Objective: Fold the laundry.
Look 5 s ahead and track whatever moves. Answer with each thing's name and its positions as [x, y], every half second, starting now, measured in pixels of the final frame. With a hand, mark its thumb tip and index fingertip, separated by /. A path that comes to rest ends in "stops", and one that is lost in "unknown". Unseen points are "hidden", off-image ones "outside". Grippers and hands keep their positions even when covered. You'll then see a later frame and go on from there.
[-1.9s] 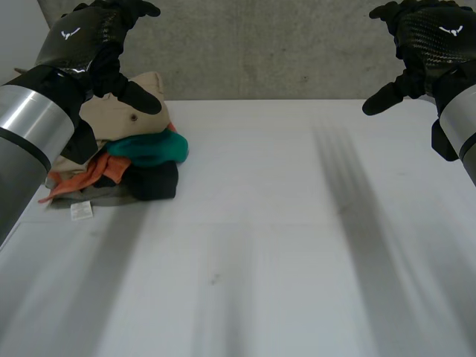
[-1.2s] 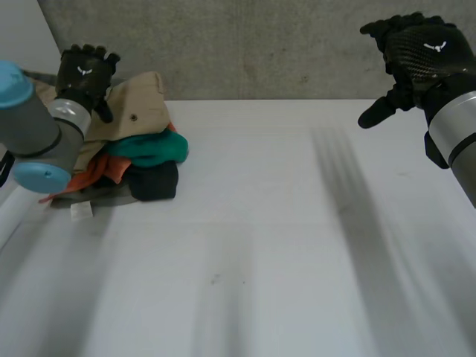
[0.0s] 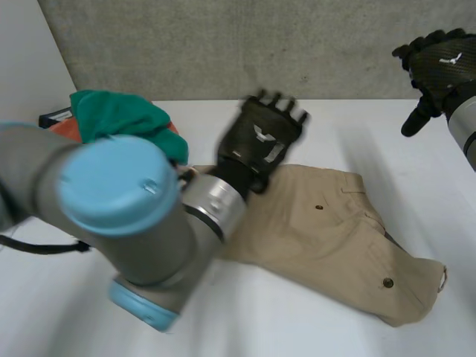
khaki shorts: [312, 232] [307, 208] [302, 184] [268, 178] [255, 192] [245, 199] [239, 196] [253, 113] [261, 176] [257, 200] [250, 204]
left robot hand: [262, 189]/[306, 115] [226, 150]/[255, 100] [190, 111]/[204, 85] [168, 63]/[174, 48] [186, 156]/[201, 115] [210, 209]/[226, 162] [244, 201]/[250, 181] outside [210, 76]/[213, 65] [202, 182]/[217, 147] [192, 315]/[221, 249]
right robot hand: [406, 132]/[395, 53] [398, 143]/[385, 86] [390, 153]/[375, 120] [364, 145]/[357, 126] [360, 195]/[337, 147] [356, 219]/[330, 167] [352, 205]/[343, 184] outside [337, 100]/[335, 85] [356, 157]/[339, 129] [379, 230]/[343, 185]

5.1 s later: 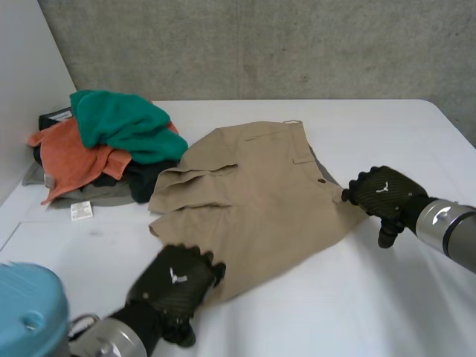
khaki shorts: [249, 205] [249, 204] [268, 187] [272, 114] [277, 41] [277, 156] [277, 240] [274, 261] [274, 262] [271, 259] [268, 254]
left robot hand: [190, 342]/[222, 269] [190, 295]/[202, 269] [174, 229]/[186, 205] outside outside [198, 199]/[208, 178] [191, 305]/[212, 280] [193, 252]/[211, 228] [195, 224]/[210, 205] [181, 218]/[198, 193] [170, 251]/[192, 215]
right robot hand: [384, 244]/[344, 196] [358, 225]/[342, 205] [387, 199]/[373, 187] [396, 101]/[388, 94] [405, 3]/[402, 0] [355, 178]/[346, 164] [383, 274]/[361, 259] [379, 284]/[356, 266] [376, 283]/[353, 265] [373, 278]/[350, 259] [373, 267]/[351, 246]

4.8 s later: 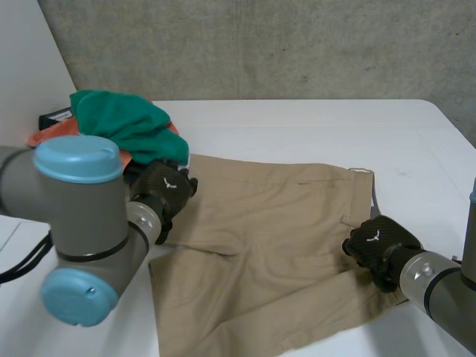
khaki shorts: [266, 254] [270, 253] [271, 251] [271, 196] [276, 189] [274, 190] [302, 196] [287, 206] [280, 209] [279, 209] [303, 194]
left robot hand: [168, 227]/[193, 186] [172, 288]/[190, 260] [173, 321]/[195, 294] [191, 181]/[202, 163] [210, 139]/[227, 78] [217, 181]/[237, 110] [205, 184]/[223, 111] [217, 144]/[232, 66] [248, 157]/[278, 78] [282, 184]/[330, 106] [295, 188]/[350, 107]
right robot hand: [370, 271]/[348, 251] [378, 261]/[355, 240] [387, 273]/[364, 254] [358, 181]/[347, 164] [366, 182]/[348, 131] [369, 204]/[360, 181] [344, 179]/[328, 156] [309, 178]/[292, 116] [310, 209]/[294, 140] [320, 244]/[305, 181] [348, 215]/[337, 175]

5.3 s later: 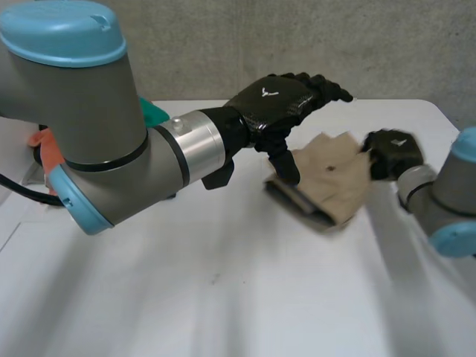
khaki shorts: [327, 179] [410, 154] [430, 153] stops
green towel: [128, 127] [128, 127] [128, 127] [129, 128] [183, 164] [271, 223] [256, 220] [253, 219] [270, 194] [284, 178] [277, 194]
left robot hand: [294, 181]/[350, 98] [307, 171]/[370, 80] [220, 113]/[242, 29] [132, 106]/[134, 66] [185, 157]/[201, 120] [304, 211]/[337, 135] [185, 167]/[199, 139] [169, 166]/[183, 149] [172, 132]/[182, 118] [174, 119]/[178, 107] [186, 156]/[190, 144]
right robot hand: [372, 171]/[365, 152] [454, 160]/[456, 143] [454, 143]/[453, 80] [409, 180]/[389, 112] [393, 202]/[369, 134] [406, 184]/[390, 109] [373, 274]/[331, 204] [346, 291]/[308, 231] [364, 221]/[340, 180] [384, 154]/[368, 117] [370, 183]/[352, 123]

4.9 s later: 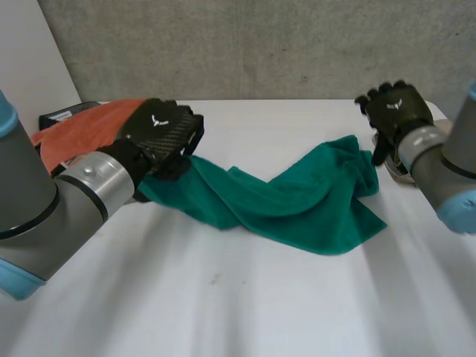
green towel: [279, 196] [268, 182] [257, 167] [266, 115] [275, 62] [280, 113] [283, 234] [286, 217] [292, 202] [292, 201] [330, 211]
left robot hand: [184, 165]/[189, 153] [192, 119]/[193, 106] [185, 99]/[187, 88] outside outside outside [123, 301]/[140, 281] [155, 187]/[166, 173] [190, 154]/[207, 108] [185, 176]/[205, 118] [172, 185]/[194, 119]
right robot hand: [376, 162]/[358, 100] [344, 264]/[329, 216] [342, 231]/[332, 211] outside outside outside [440, 278]/[418, 260] [414, 193]/[401, 177] [398, 152]/[395, 106] [419, 194]/[409, 162] outside

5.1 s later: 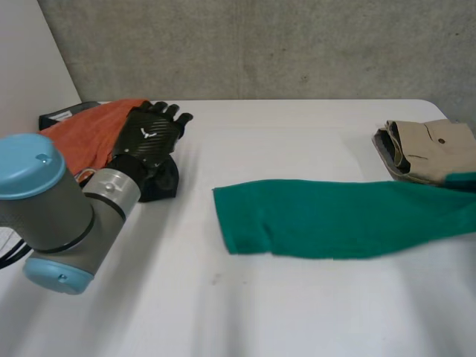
green towel: [350, 217] [289, 216] [289, 218] [276, 217] [275, 218] [278, 220] [277, 220] [269, 209] [431, 68] [446, 138] [446, 138]
left robot hand: [167, 183]/[190, 117] [165, 188]/[186, 118] [234, 193]/[266, 121] [214, 177]/[237, 100] [224, 184]/[246, 110] [241, 197]/[263, 128] [284, 179]/[333, 104] [284, 182]/[332, 108] [286, 124]/[336, 28] [291, 144]/[336, 56] [285, 88]/[319, 9]
right robot hand: outside [234, 235]/[216, 219] [364, 246]/[347, 213] [275, 254]/[241, 211] [284, 243]/[251, 193] [318, 228]/[289, 170] [306, 268]/[273, 208] [296, 229]/[279, 202] [461, 70]/[461, 49] [473, 160]/[475, 103] outside

